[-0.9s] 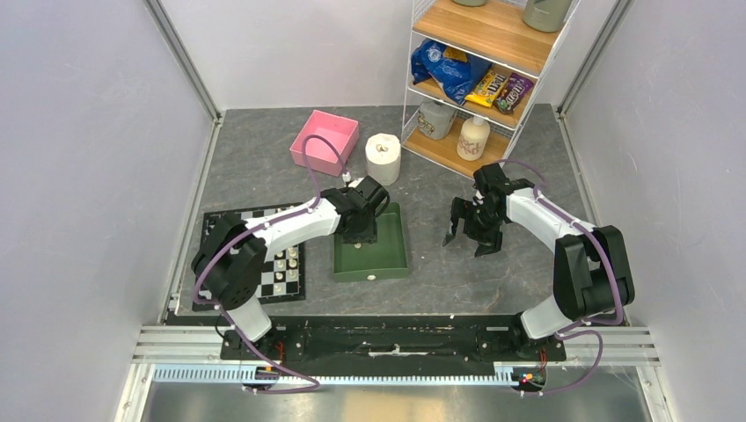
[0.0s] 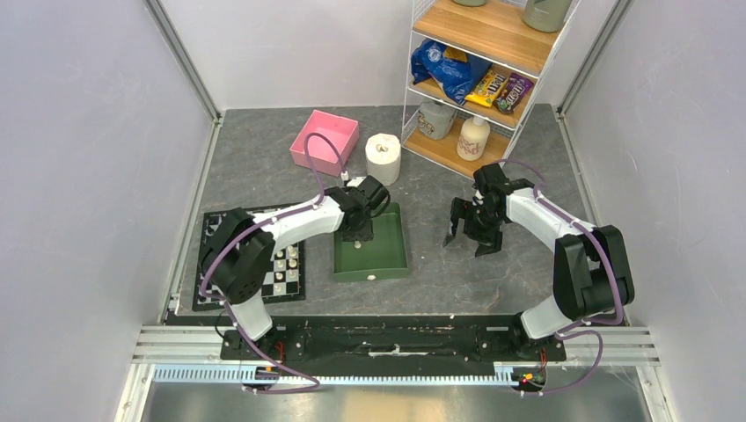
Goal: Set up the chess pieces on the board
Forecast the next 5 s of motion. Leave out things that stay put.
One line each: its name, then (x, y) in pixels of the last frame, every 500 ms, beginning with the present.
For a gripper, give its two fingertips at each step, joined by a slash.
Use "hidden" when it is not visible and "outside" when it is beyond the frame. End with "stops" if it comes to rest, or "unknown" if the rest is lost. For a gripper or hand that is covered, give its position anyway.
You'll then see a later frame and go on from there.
white chess piece: (357, 245) (357, 245) (357, 245) (356, 238) (354, 228) hidden (293, 270) (293, 281) stops
robot's left gripper: (354, 239)/(365, 238) (355, 238)/(363, 238) (355, 240)/(361, 240) (358, 239)/(358, 239) (347, 221)/(347, 221) (313, 223)/(313, 223) (296, 259)/(296, 259) (291, 276)/(291, 276) stops

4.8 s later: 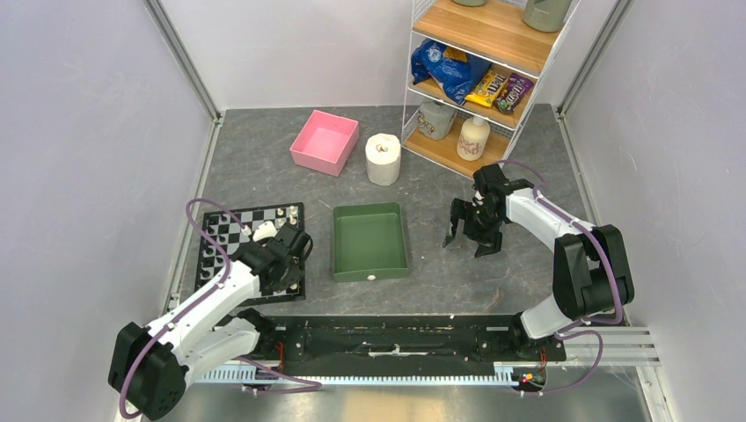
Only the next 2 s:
robot's left gripper: (291, 281)/(291, 281) (287, 283)/(295, 278) (283, 264)/(305, 250) (284, 212)/(313, 198) (278, 210)/(307, 195)
robot's right gripper: (445, 244)/(475, 254) (445, 244)/(475, 254) (445, 244)/(475, 254) (453, 221)/(482, 231) (471, 194)/(502, 204)

